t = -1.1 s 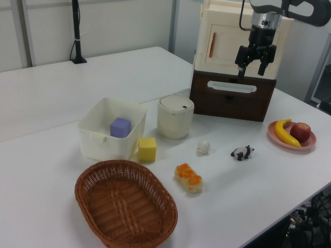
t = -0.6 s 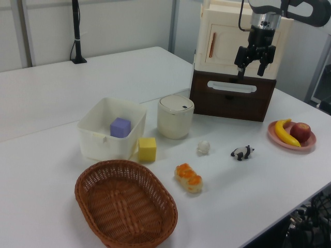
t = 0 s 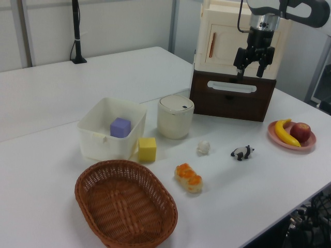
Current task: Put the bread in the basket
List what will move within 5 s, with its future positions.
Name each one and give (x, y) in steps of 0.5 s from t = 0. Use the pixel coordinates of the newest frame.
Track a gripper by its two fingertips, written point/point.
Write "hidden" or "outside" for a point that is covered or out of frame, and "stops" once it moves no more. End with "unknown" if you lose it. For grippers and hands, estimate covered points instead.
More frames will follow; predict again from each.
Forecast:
bread with orange topping: (188, 178) (188, 178) (188, 178) (188, 178) (191, 165) (195, 146) (168, 151) (140, 185) (98, 197) stops
gripper: (259, 77)/(240, 80) (245, 92)/(226, 96) (215, 124)/(195, 131) (198, 153)/(178, 162) (190, 173)/(174, 182) (193, 145)/(187, 148) (164, 144)/(161, 145) (150, 166)/(133, 169) (169, 147)/(144, 154) (218, 105)/(198, 110) unknown

